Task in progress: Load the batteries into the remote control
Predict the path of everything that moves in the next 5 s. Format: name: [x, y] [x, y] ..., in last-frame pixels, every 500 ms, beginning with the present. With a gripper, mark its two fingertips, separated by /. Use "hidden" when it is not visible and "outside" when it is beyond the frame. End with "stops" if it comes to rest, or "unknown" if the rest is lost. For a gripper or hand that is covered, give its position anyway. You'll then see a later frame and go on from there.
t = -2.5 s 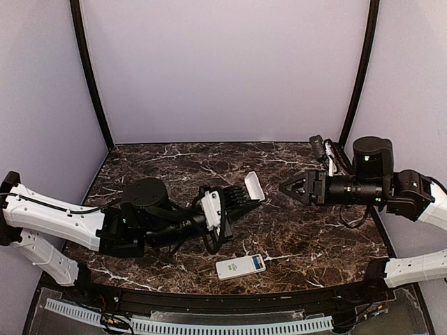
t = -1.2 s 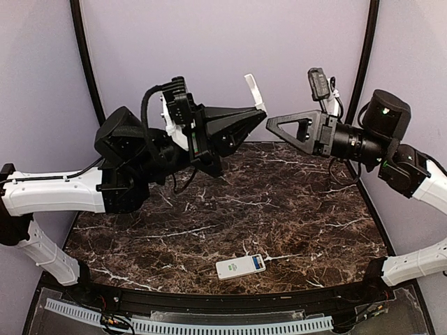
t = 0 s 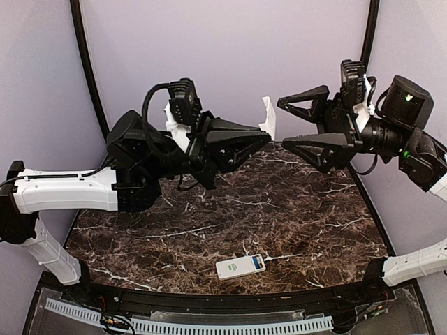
white battery cover: [269, 118] [271, 134] [271, 142] [270, 147] [270, 152] [273, 159] [283, 178] [289, 229] [293, 245] [291, 247] [291, 249]
robot's left gripper: [268, 134]/[268, 135] [272, 150]/[272, 150] [274, 158]/[274, 158] [273, 162]/[273, 162] [273, 165]/[273, 165] [270, 156]/[273, 172] [247, 158]/[256, 186] [227, 171]/[239, 195] [223, 179]/[235, 205] [217, 197]/[228, 224] [219, 227]/[228, 256]
robot's right gripper: [283, 142]/[278, 104] [289, 129]/[287, 110] [265, 126]/[264, 132] [262, 136]/[261, 142] [263, 139]/[262, 144] [263, 141]/[262, 146] [273, 170]/[280, 172] [285, 240]/[295, 238] [285, 244]/[294, 242] [279, 246]/[294, 243] [285, 254]/[301, 251]

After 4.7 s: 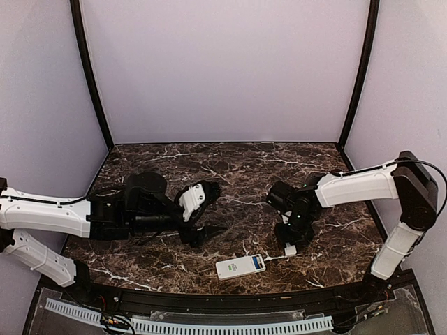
white battery cover: [290, 248] [291, 249] [290, 249] [290, 249] [289, 250] [284, 254] [277, 258] [272, 260] [269, 261] stops
robot's left gripper: [216, 202]/[226, 230] [219, 237]/[226, 265] [222, 252]/[227, 280] [226, 259]/[229, 277] [227, 260]/[229, 277] [228, 260]/[231, 277] stops
robot's right gripper: [279, 248]/[296, 244] [285, 253]/[300, 251] [283, 244]/[297, 242] [284, 245]/[295, 243] [285, 247]/[294, 246] [276, 256]/[285, 255] [268, 257]/[277, 256] [266, 260]/[276, 259] [264, 261]/[274, 260] [261, 262]/[277, 260] [255, 254]/[277, 252]

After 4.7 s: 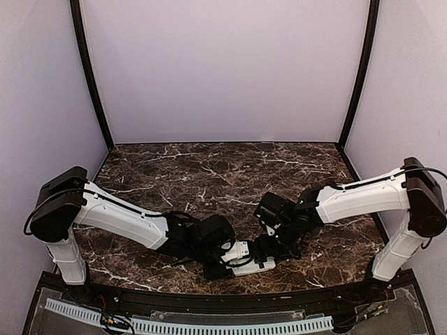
robot's left gripper: [230, 260]/[233, 277] [231, 260]/[233, 277] [232, 259]/[235, 277] [233, 260]/[235, 277] [233, 260]/[235, 277] [233, 260]/[235, 277] [233, 259]/[236, 277] [230, 253]/[234, 277] [215, 271]/[216, 272] stops
robot's right gripper: [255, 261]/[275, 259] [269, 247]/[280, 247] [271, 257]/[279, 258] [268, 258]/[274, 259] [265, 260]/[269, 261] [261, 261]/[267, 261] [259, 259]/[270, 259] [280, 247]/[280, 247] [278, 260]/[278, 260] [269, 264]/[269, 264] [267, 265]/[268, 265]

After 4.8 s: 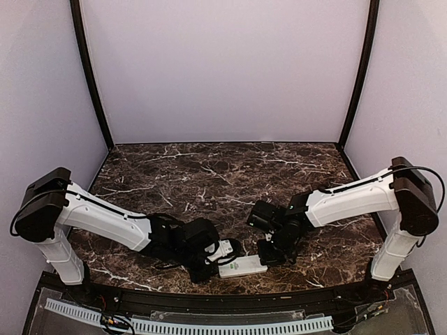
white battery cover: [260, 263] [258, 264] [258, 264] [258, 264] [257, 264] [253, 225] [245, 207] [244, 202] [242, 203] [239, 206] [218, 224]
white remote control: [242, 266] [241, 267] [241, 267] [241, 267] [239, 265] [237, 212] [231, 186] [231, 179] [230, 181] [230, 184] [218, 207]
robot's left gripper: [217, 274]/[218, 274] [207, 247]/[212, 257] [174, 200]/[194, 218] [161, 198]/[183, 212] [164, 198]/[185, 214] [183, 193]/[196, 217] [217, 173]/[220, 206] [228, 172]/[230, 198] [236, 174]/[236, 191] [235, 178]/[236, 191] [214, 196]/[225, 205]
robot's right gripper: [266, 266]/[266, 266] [273, 242]/[290, 239] [225, 261]/[229, 238] [227, 278]/[227, 261] [225, 274]/[225, 259] [221, 213]/[225, 198] [219, 181]/[221, 168] [220, 173]/[222, 160] [220, 173]/[222, 161] [220, 174]/[223, 162] [242, 169]/[257, 154]

